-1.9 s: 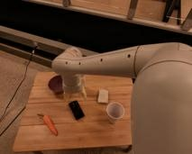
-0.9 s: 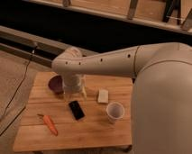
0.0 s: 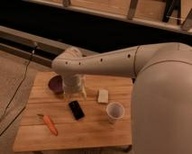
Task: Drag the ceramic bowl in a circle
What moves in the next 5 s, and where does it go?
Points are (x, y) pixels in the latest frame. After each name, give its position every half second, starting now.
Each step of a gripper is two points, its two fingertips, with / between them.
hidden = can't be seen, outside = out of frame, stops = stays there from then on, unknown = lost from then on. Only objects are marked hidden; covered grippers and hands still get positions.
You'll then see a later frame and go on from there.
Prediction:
robot's right gripper: (67, 101)/(86, 99) (67, 101)/(86, 99) (67, 101)/(86, 99) (63, 101)/(81, 96) (57, 99)/(72, 89) (59, 95)/(70, 84) (57, 99)/(65, 86) (57, 97)/(62, 84) (54, 98)/(58, 85) (53, 101)/(57, 88) (54, 99)/(58, 87)

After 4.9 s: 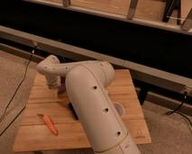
dark purple ceramic bowl: (59, 84) (59, 84) (59, 84) (58, 84) (57, 84) (57, 84) (56, 82) (53, 80) (47, 81) (43, 84) (42, 88)
robot's right gripper: (54, 99)/(58, 87) (54, 99)/(58, 87) (54, 99)/(58, 87) (54, 98)/(55, 89) (54, 93)/(54, 92) (55, 94)/(55, 93) (56, 92)/(56, 91) (52, 90)/(52, 89) (47, 90)/(47, 89) (44, 92)/(44, 91) (42, 97)/(42, 96)

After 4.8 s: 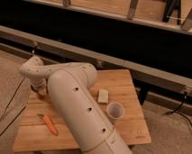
dark purple ceramic bowl: (41, 87) (43, 89) (44, 92) (51, 92) (60, 89) (65, 84) (66, 80) (63, 77) (56, 75) (49, 76) (41, 81)
robot's right gripper: (43, 95)/(43, 94) (43, 100)/(42, 99) (47, 103)/(46, 103) (53, 103)/(53, 103) (62, 100)/(62, 99) (66, 95)/(66, 94) (67, 90)/(67, 89) (65, 86)/(65, 85) (57, 83)/(57, 83) (50, 84)/(50, 84) (44, 89)/(43, 88)

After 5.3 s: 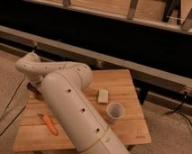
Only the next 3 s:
dark purple ceramic bowl: (38, 85) (40, 91) (51, 91) (60, 87) (66, 83) (68, 79) (69, 76)
robot's right gripper: (41, 93)/(40, 92) (43, 99)/(43, 99) (54, 101)/(54, 100) (63, 97)/(62, 96) (68, 93)/(67, 92) (70, 89)/(70, 88) (69, 84)/(69, 83)

